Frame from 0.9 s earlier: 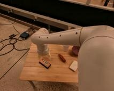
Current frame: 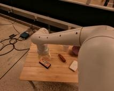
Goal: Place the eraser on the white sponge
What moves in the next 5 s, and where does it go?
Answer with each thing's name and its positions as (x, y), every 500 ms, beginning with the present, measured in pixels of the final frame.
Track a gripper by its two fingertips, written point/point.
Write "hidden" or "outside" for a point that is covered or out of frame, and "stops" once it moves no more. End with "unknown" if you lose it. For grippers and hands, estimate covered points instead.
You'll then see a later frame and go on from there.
robot's right gripper: (40, 60)/(51, 59) (40, 60)/(51, 59) (40, 60)/(51, 59) (40, 60)/(51, 59) (41, 62)/(51, 59) (41, 64)/(50, 60) (41, 64)/(49, 59) (41, 66)/(48, 60) (41, 67)/(48, 61) (41, 68)/(48, 62) (44, 66)/(46, 64)

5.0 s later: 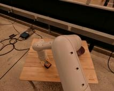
black eraser with orange label: (46, 64) (47, 61) (54, 61) (61, 60) (68, 62) (72, 65) (74, 65) (75, 65) stops
robot's right gripper: (44, 66)/(46, 64) (47, 62)/(48, 62) (53, 60)/(54, 60) (62, 61)/(62, 61) (68, 63)/(69, 63) (72, 65)/(73, 65) (74, 66)/(75, 66) (72, 65)/(79, 68) (70, 63)/(82, 68) (70, 62)/(81, 68) (70, 59)/(81, 65)

